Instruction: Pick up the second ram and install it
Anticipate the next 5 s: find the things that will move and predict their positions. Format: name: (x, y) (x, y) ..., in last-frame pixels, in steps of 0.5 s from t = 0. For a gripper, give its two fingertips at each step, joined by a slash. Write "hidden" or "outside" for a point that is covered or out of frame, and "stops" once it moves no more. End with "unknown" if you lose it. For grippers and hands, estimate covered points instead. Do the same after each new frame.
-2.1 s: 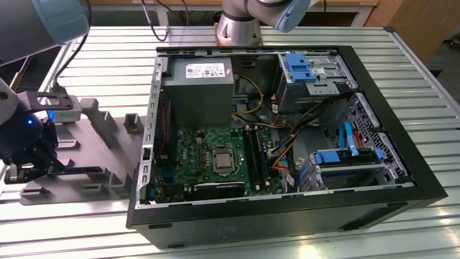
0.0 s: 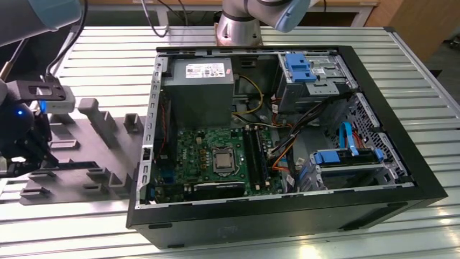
RAM stick: (60, 167) (59, 166) (58, 164) (57, 163) (56, 162) (54, 160) (53, 159) (52, 157) (51, 156) (49, 154) (48, 153)
gripper: (54, 167)/(54, 167) (53, 165)/(52, 166) (51, 164)/(51, 165) (50, 163)/(50, 163) (48, 161)/(48, 162) (47, 160)/(47, 161) (45, 159)/(45, 159) (44, 157)/(43, 158) (42, 156)/(42, 156) (40, 154)/(40, 155) (39, 153)/(39, 154)

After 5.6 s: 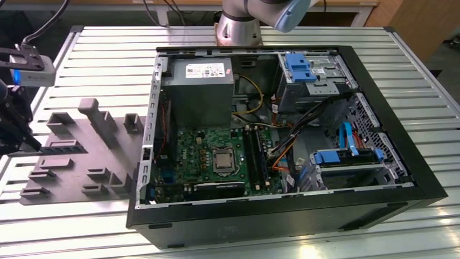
RAM stick: (46, 151) (45, 149) (43, 148) (42, 147) (42, 146) (40, 145) (38, 143) (37, 141) (35, 139) (33, 137) (32, 135)
gripper: (37, 151)/(37, 152) (35, 149)/(35, 150) (34, 148)/(34, 149) (33, 147)/(32, 147) (32, 146)/(32, 147) (31, 145)/(30, 145) (29, 143)/(29, 144) (27, 141)/(27, 142) (25, 139)/(25, 140) (23, 137)/(23, 138) (22, 135)/(21, 136)

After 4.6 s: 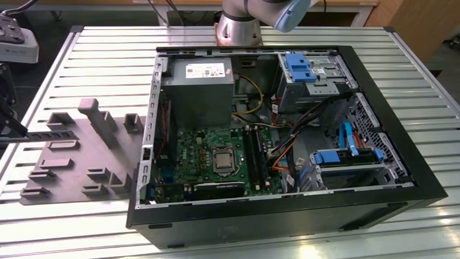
RAM stick: (33, 137) (32, 135) (30, 133) (28, 130) (26, 127) (24, 125) (22, 122) (20, 121) (19, 119) (17, 117) (16, 116)
gripper: (23, 136)/(23, 137) (21, 135)/(21, 135) (20, 133)/(19, 134) (17, 130)/(17, 130) (15, 127)/(14, 127) (12, 124)/(12, 125) (10, 122)/(10, 122) (8, 120)/(7, 120) (6, 118)/(6, 119) stops

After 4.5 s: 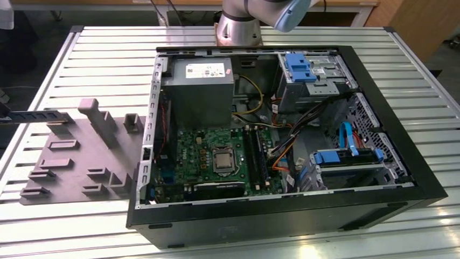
RAM stick: (17, 117) (16, 116) (15, 114) (13, 113) (12, 111) (11, 109) (9, 108) (8, 106) (7, 105) stops
gripper: (5, 117)/(4, 118) (4, 116)/(3, 117) (2, 115)/(2, 115) (1, 113)/(0, 114) outside outside outside outside outside stops

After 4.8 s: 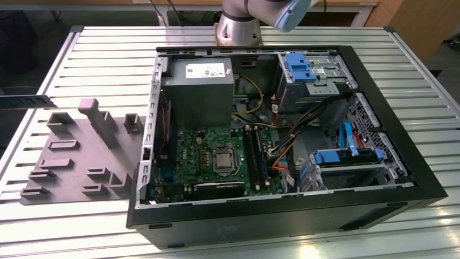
RAM stick: (4, 102) (6, 102) (7, 102) (9, 102) (10, 102) (13, 102) (15, 102) (17, 102) (19, 102) (21, 102) (23, 102)
gripper: outside outside outside outside outside outside (1, 101)/(0, 102) (4, 101)/(3, 102) (6, 101)/(6, 102) (8, 101)/(8, 102) (11, 101)/(11, 102)

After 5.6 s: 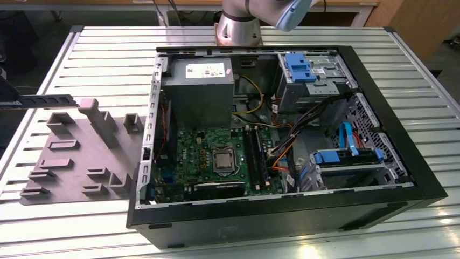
RAM stick: (26, 102) (28, 102) (31, 102) (33, 101) (36, 101) (39, 101) (41, 101) (44, 101) (47, 101) (50, 101) (54, 101)
gripper: (14, 101)/(14, 102) (17, 101)/(17, 102) (20, 101)/(20, 101) (23, 100)/(23, 101) (26, 100)/(26, 101) (29, 100)/(29, 101) (32, 100)/(32, 101) (35, 100)/(35, 101) (38, 100)/(38, 101) (42, 100)/(42, 101) (46, 100)/(46, 100)

